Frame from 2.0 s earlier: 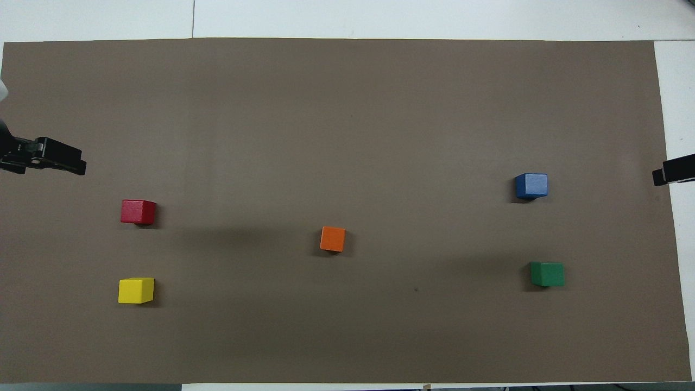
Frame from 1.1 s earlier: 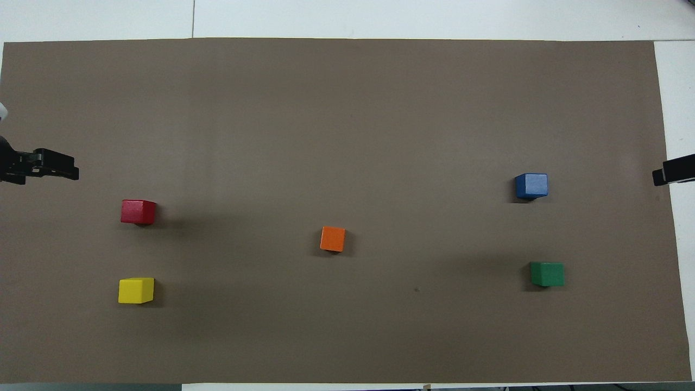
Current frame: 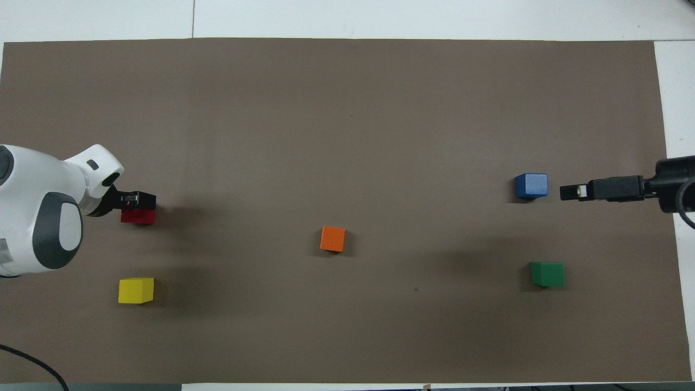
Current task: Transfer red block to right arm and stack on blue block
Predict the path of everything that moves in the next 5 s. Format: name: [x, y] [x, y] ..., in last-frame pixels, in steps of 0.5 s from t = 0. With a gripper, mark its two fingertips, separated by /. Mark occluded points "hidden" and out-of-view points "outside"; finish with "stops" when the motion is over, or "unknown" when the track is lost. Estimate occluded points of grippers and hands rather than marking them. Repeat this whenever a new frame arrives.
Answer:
red block: [138, 212] [138, 212] [115, 198] [134, 184] [244, 187] [325, 221] [344, 242] [352, 243] stops
robot's left gripper: [155, 205]/[116, 205] [157, 212]/[128, 212] [133, 195]/[110, 202] [149, 169]/[128, 190] [256, 167]/[251, 200] [338, 209]/[338, 243] [352, 228]/[356, 261] [354, 226]/[359, 258] [350, 228]/[356, 260] [351, 230]/[357, 262] [338, 222]/[347, 271]
robot's right gripper: [551, 190]/[544, 187] [505, 202]/[519, 201] [453, 208]/[488, 207] [398, 226]/[441, 225] [372, 235]/[415, 230] [351, 240]/[392, 233] [332, 240]/[372, 233] [325, 249]/[366, 242] [325, 258]/[361, 252] [328, 259]/[356, 254] [328, 256]/[353, 251]

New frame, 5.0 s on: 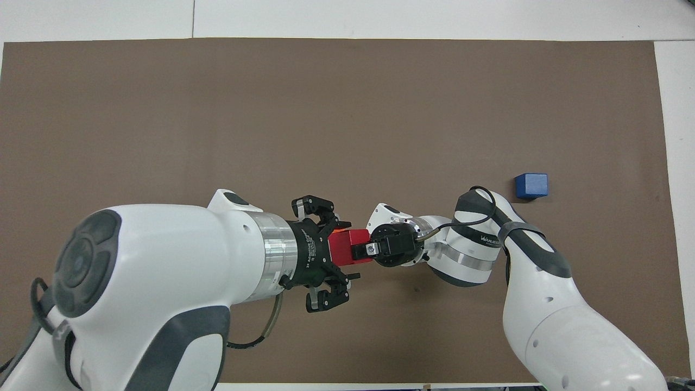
red block: [350, 247] [353, 236] [384, 208] [447, 191] [514, 181] [546, 172] [542, 170] [538, 173] stops
robot's left gripper: [335, 221]/[345, 272] [207, 186]/[216, 248] [99, 173]/[85, 228] [76, 200]/[22, 228] [54, 194]/outside [66, 181]/[6, 192] [84, 178]/[27, 186] [85, 177]/[28, 185] [101, 174]/[45, 180] [103, 170]/[48, 175] [98, 170]/[41, 176]
robot's right gripper: [328, 255]/[353, 251] [325, 249]/[348, 244] [357, 218]/[372, 212] [441, 199]/[438, 192] [528, 193]/[510, 192] [561, 174]/[537, 175] [550, 171]/[526, 171] [544, 179]/[521, 177] [544, 180]/[521, 178] [553, 183]/[514, 179] [596, 151]/[550, 151]

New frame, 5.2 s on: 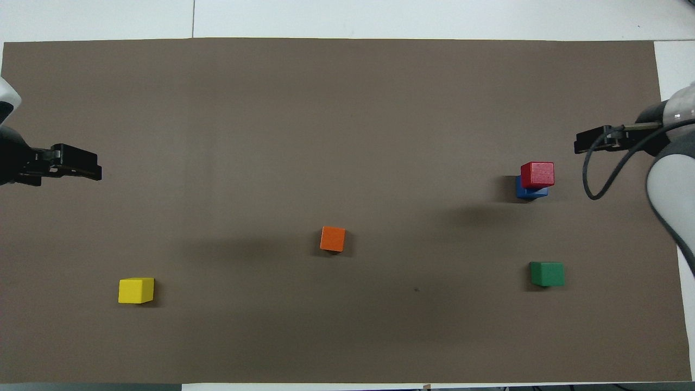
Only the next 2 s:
robot's right gripper: [629, 145]/[578, 147] [691, 183]/[630, 184] outside/[666, 193] outside/[666, 198] outside/[667, 200]

